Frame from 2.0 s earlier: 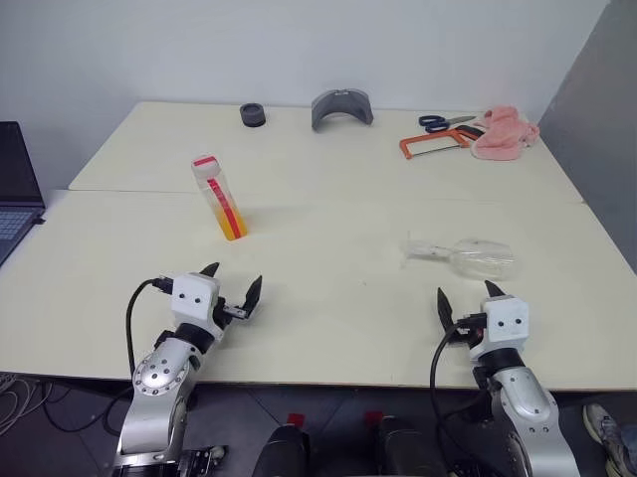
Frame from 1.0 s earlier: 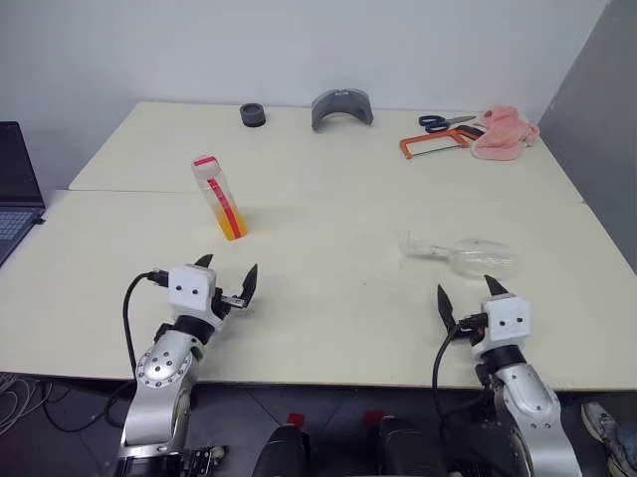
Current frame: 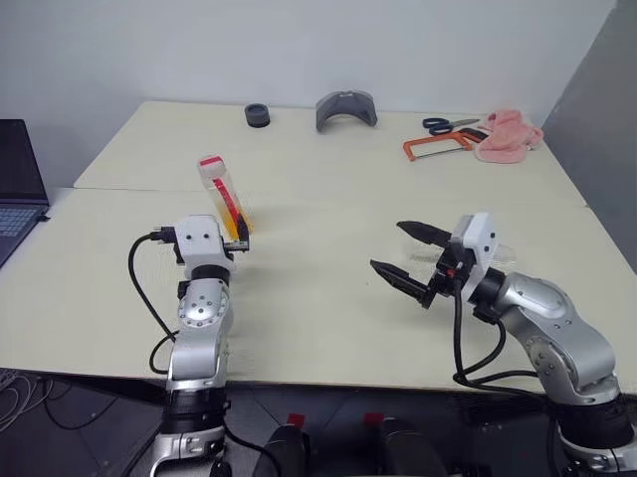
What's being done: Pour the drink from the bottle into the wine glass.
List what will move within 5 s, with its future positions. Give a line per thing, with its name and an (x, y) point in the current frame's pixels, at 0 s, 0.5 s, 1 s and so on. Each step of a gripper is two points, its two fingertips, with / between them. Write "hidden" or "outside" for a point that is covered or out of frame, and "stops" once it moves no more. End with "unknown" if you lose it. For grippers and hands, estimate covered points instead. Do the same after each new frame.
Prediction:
clear bottle with orange drink: (222, 199) (222, 199) (222, 199) (222, 199) (233, 200) (255, 204) stops
bottle cap with red stripe: (207, 165) (207, 165) (207, 165) (207, 165) (222, 165) (244, 171) (244, 171) (244, 171) (246, 170) (249, 170) (252, 169)
left gripper: (192, 216)/(240, 214) (194, 199)/(244, 196) (187, 185)/(236, 180) (188, 183)/(236, 178) (212, 182)/(242, 179) (233, 183)/(264, 181) (232, 181)/(271, 182) (231, 180)/(279, 183) (234, 179)/(276, 181) (238, 178)/(272, 180) (241, 178)/(269, 179)
right gripper: (370, 260)/(396, 224) (364, 258)/(390, 221) (362, 256)/(389, 219) (360, 254)/(385, 217) (358, 256)/(383, 217) (349, 261)/(376, 221) (347, 264)/(374, 224) stops

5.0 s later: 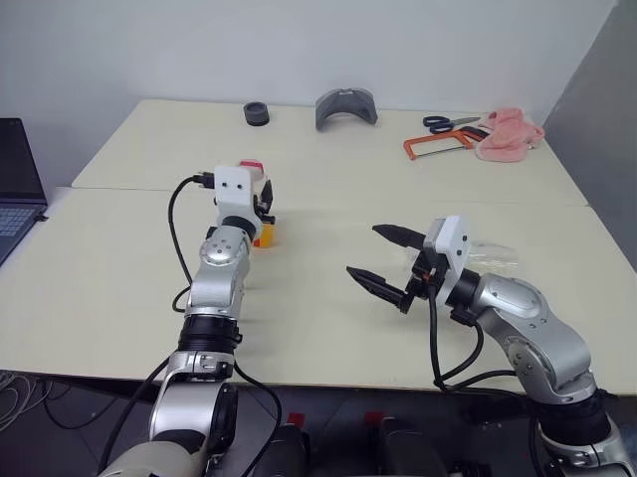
clear bottle with orange drink: (258, 207) (277, 215) (342, 237) (376, 251) (377, 255) (381, 268) (379, 261) (378, 262) (378, 268) (381, 272) (382, 248)
bottle cap with red stripe: (252, 169) (270, 178) (339, 198) (379, 213) (382, 218) (389, 234) (385, 226) (385, 228) (383, 237) (387, 241) (388, 218)
left gripper: (241, 178)/(269, 179) (265, 184)/(293, 189) (348, 204)/(369, 219) (395, 231)/(403, 252) (397, 235)/(404, 256) (406, 250)/(412, 271) (400, 241)/(407, 263) (399, 243)/(405, 264) (400, 250)/(404, 272) (404, 255)/(409, 276) (401, 228)/(411, 246)
right gripper: (346, 267)/(371, 228) (349, 266)/(376, 225) (365, 257)/(392, 214) (359, 221)/(391, 187) (358, 221)/(378, 198) (368, 246)/(373, 218) (365, 233)/(395, 205) (362, 232)/(394, 207) (359, 245)/(377, 219) (364, 254)/(375, 227) (367, 234)/(401, 207)

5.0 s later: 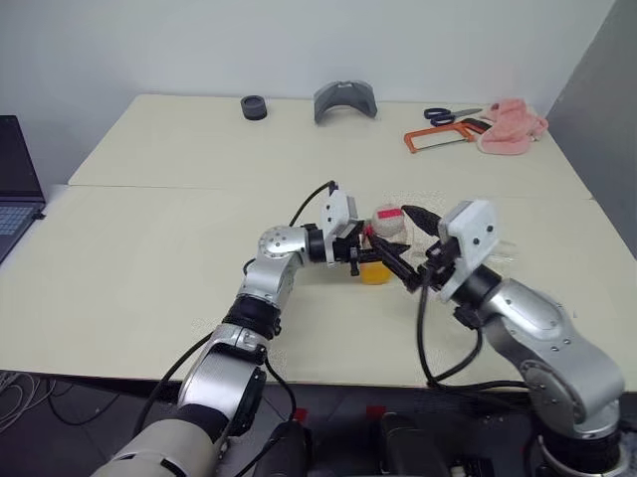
clear bottle with orange drink: (382, 248) (389, 244) (381, 255) (379, 254) (376, 252) (373, 251) (369, 247) stops
bottle cap with red stripe: (388, 218) (398, 216) (387, 229) (385, 225) (383, 221) (382, 217) (380, 214) (380, 210) stops
left gripper: (401, 228)/(411, 246) (410, 228)/(418, 247) (402, 241)/(408, 262) (399, 238)/(405, 259) (395, 235)/(403, 256) (392, 232)/(400, 253) (387, 229)/(396, 248) stops
right gripper: (367, 234)/(401, 207) (373, 207)/(407, 192) (358, 231)/(379, 209) (358, 227)/(384, 201) (358, 223)/(389, 193) (364, 221)/(398, 189) (376, 226)/(410, 197) (358, 219)/(392, 186) (358, 210)/(394, 179) (363, 213)/(398, 184) (367, 214)/(402, 186)

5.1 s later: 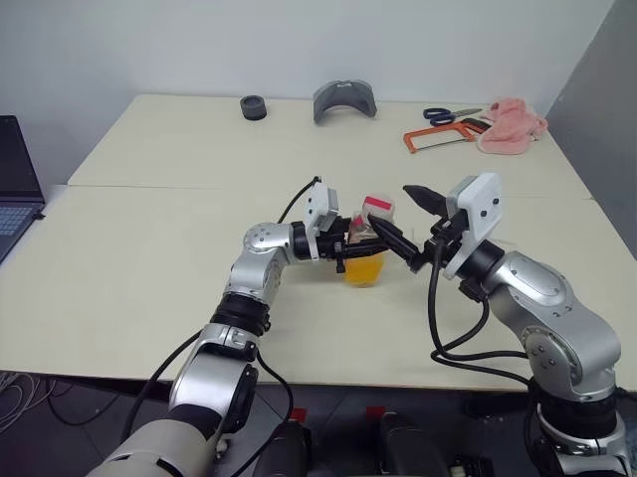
clear bottle with orange drink: (370, 244) (370, 244) (370, 244) (370, 244) (371, 245) (373, 247) (373, 248) (370, 250) (366, 243) (320, 218) (264, 193)
bottle cap with red stripe: (378, 208) (378, 208) (378, 208) (378, 208) (379, 208) (382, 211) (383, 210) (380, 207) (497, 250) (521, 305) (528, 319)
left gripper: (388, 224)/(397, 243) (388, 224)/(397, 243) (388, 224)/(397, 243) (388, 224)/(397, 243) (389, 224)/(398, 244) (392, 228)/(400, 247) (392, 228)/(400, 248) (392, 230)/(400, 249) (383, 222)/(395, 241) (325, 196)/(344, 209) (256, 169)/(283, 175)
right gripper: (367, 215)/(403, 187) (370, 217)/(405, 189) (373, 219)/(408, 192) (376, 226)/(409, 197) (374, 232)/(407, 198) (362, 219)/(392, 188) (359, 217)/(380, 193) (359, 211)/(376, 188) (478, 249)/(504, 240) (462, 272)/(491, 253) (393, 255)/(423, 221)

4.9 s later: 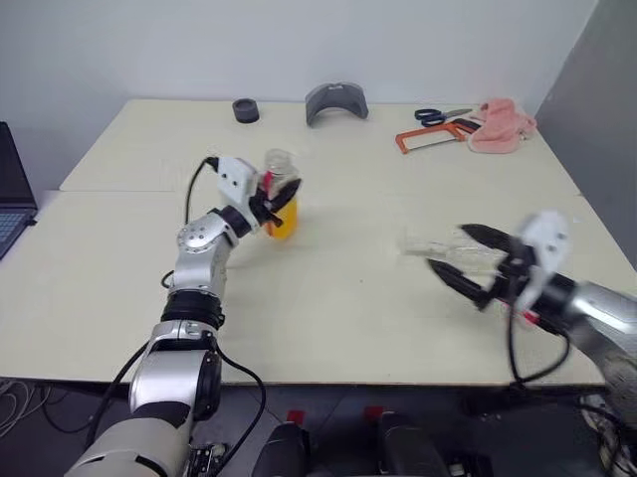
clear bottle with orange drink: (281, 195) (226, 192) (214, 196) (212, 197) stops
clear wine glass: (463, 256) (463, 256) (463, 256) (463, 256) (463, 256) (463, 256) (457, 251) (459, 235) (459, 226) (460, 216) (461, 213)
left gripper: (276, 172)/(302, 179) (211, 164)/(244, 168) (195, 165)/(240, 169) (190, 196)/(236, 197) (194, 229)/(236, 235) (267, 238)/(294, 265) (314, 240)/(328, 278) (320, 248)/(332, 288) stops
right gripper: (426, 258)/(459, 227) (319, 250)/(343, 211) (301, 255)/(322, 215) (304, 274)/(324, 234) (337, 296)/(361, 261) (391, 282)/(397, 267) (425, 250)/(424, 240) (420, 233)/(418, 219) (416, 234)/(412, 218) (425, 222)/(423, 202) (431, 212)/(430, 186)

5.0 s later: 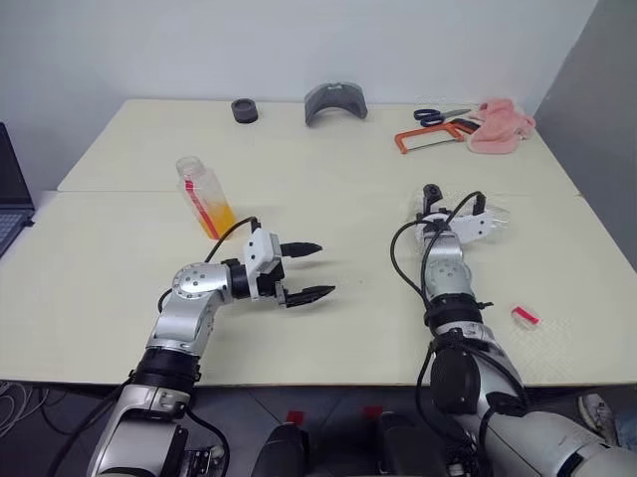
clear wine glass: (461, 213) (461, 208) (434, 208) (399, 211) (358, 214) (323, 216) (317, 216) (320, 216) stops
left gripper: (322, 248)/(335, 287) (322, 249)/(335, 288) (312, 248)/(328, 285) (300, 245)/(318, 280) (280, 237)/(305, 268) (265, 231)/(295, 259) (245, 230)/(277, 254) (216, 231)/(252, 247) (188, 231)/(227, 241) (184, 214)/(222, 225) (193, 198)/(232, 211)
right gripper: (431, 212)/(430, 186) (433, 209)/(433, 202) (410, 215)/(415, 211) (382, 225)/(392, 224) (339, 238)/(357, 229) (301, 251)/(328, 231) (302, 268)/(327, 238) (315, 285)/(337, 246) (329, 301)/(346, 255) (328, 299)/(346, 251) (321, 288)/(339, 236)

